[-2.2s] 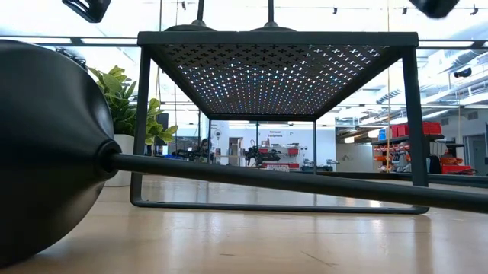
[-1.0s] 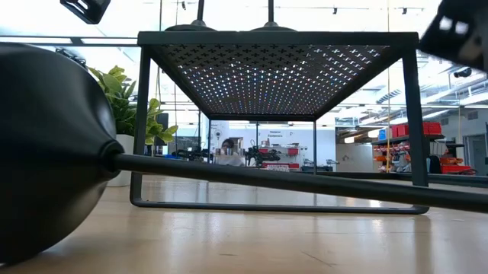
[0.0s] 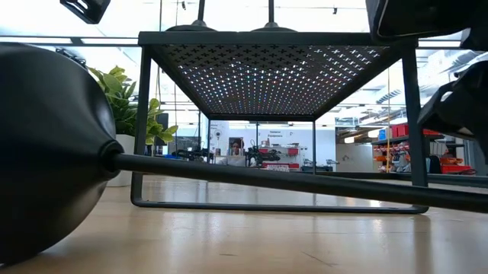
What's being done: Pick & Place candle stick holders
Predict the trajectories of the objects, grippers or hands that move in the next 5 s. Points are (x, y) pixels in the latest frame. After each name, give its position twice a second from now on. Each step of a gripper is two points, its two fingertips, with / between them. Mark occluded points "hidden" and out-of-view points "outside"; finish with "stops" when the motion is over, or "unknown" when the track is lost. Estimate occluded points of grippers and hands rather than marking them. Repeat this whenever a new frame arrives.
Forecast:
black candlestick holder: (229, 169) (255, 172) (221, 145) (248, 37) hidden hidden hidden (419, 12) (427, 12) (393, 11) (362, 4)

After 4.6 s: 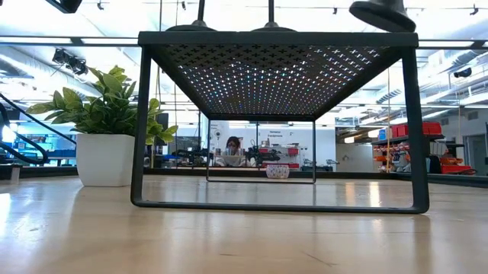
black candlestick holder: (384, 11) (357, 2) (357, 8) (357, 13) (352, 16) (347, 17) (346, 17) (344, 17) stops

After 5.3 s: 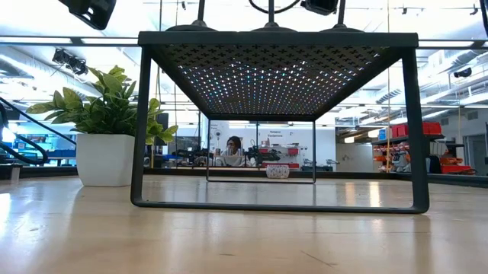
robot's right gripper: outside outside (324, 29)/(333, 36) (365, 46)/(369, 47) (383, 28)/(385, 32) outside outside outside outside outside outside

